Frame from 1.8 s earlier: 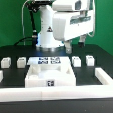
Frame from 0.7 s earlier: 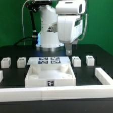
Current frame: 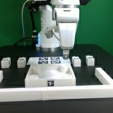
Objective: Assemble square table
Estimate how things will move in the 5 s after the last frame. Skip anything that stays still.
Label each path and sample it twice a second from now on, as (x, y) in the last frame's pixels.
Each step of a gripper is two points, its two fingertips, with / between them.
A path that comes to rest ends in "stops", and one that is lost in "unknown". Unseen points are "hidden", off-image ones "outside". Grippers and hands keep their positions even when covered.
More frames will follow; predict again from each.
white square tabletop: (50, 75) (50, 75) (50, 75) (50, 75) (50, 75) (51, 76) (54, 76) (59, 76) (66, 77) (75, 78) (78, 79)
gripper: (66, 58)/(65, 53) (60, 60)/(57, 55) (55, 64)/(54, 58) (53, 69)/(53, 63) (54, 71)/(53, 65) (54, 69)/(54, 68) (54, 68)/(54, 68) (63, 69)/(62, 69) (64, 70)/(64, 69) (73, 71)/(73, 70) (77, 71)/(77, 70)

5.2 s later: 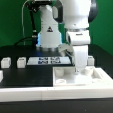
gripper: (78, 72)/(77, 70) (78, 74)/(76, 68) (77, 69)/(76, 63) (80, 60)/(83, 56) (78, 59)/(87, 56) (81, 58)/(96, 56) (84, 58)/(100, 56) (84, 57)/(99, 56) (83, 55)/(98, 54) (84, 56)/(98, 55) (84, 57)/(98, 57)

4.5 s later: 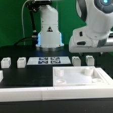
white table leg with tags: (90, 60) (90, 60) (90, 60) (90, 60) (91, 58) (90, 53) (89, 50) (89, 46) (90, 43) (91, 45) (92, 45)
gripper: (84, 56)/(98, 55) (84, 57)/(98, 57) (85, 60)/(99, 59) (86, 60)/(98, 60) (89, 60)/(95, 60) (87, 54)/(93, 54) (85, 47)/(91, 47) (85, 45)/(92, 44) (86, 41)/(93, 41) (87, 43)/(96, 42) (90, 43)/(98, 41)

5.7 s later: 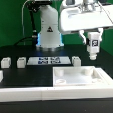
white table leg with tags: (93, 45) (94, 49) (94, 55) (95, 61) (97, 65) (99, 67) (99, 69) (100, 69) stops
gripper: (89, 44)/(97, 43) (88, 46)/(97, 45) (89, 58)/(98, 57) (90, 60)/(98, 59) (91, 64)/(100, 63) (93, 67)/(102, 66) (94, 68)/(102, 67) (94, 68)/(103, 67) (89, 69)/(108, 66) (88, 63)/(107, 61) (88, 58)/(107, 56)

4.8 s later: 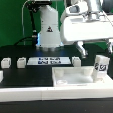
gripper: (88, 57)/(107, 55) (86, 61)/(105, 58) (90, 60)/(109, 55) (91, 61)/(110, 57) (91, 62)/(111, 58) (96, 61)/(105, 59) (96, 60)/(106, 59) (97, 60)/(107, 61) (99, 60)/(108, 61) (91, 60)/(112, 61) (93, 62)/outside

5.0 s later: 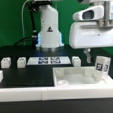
gripper: (93, 62)/outside (93, 63)/(111, 60) (97, 63)/(106, 61) (97, 62)/(105, 61) (96, 62)/(106, 62) (96, 62)/(106, 62) (96, 62)/(108, 63) (91, 62)/outside (91, 64)/(112, 61) (91, 65)/(108, 61) (95, 64)/(105, 61)

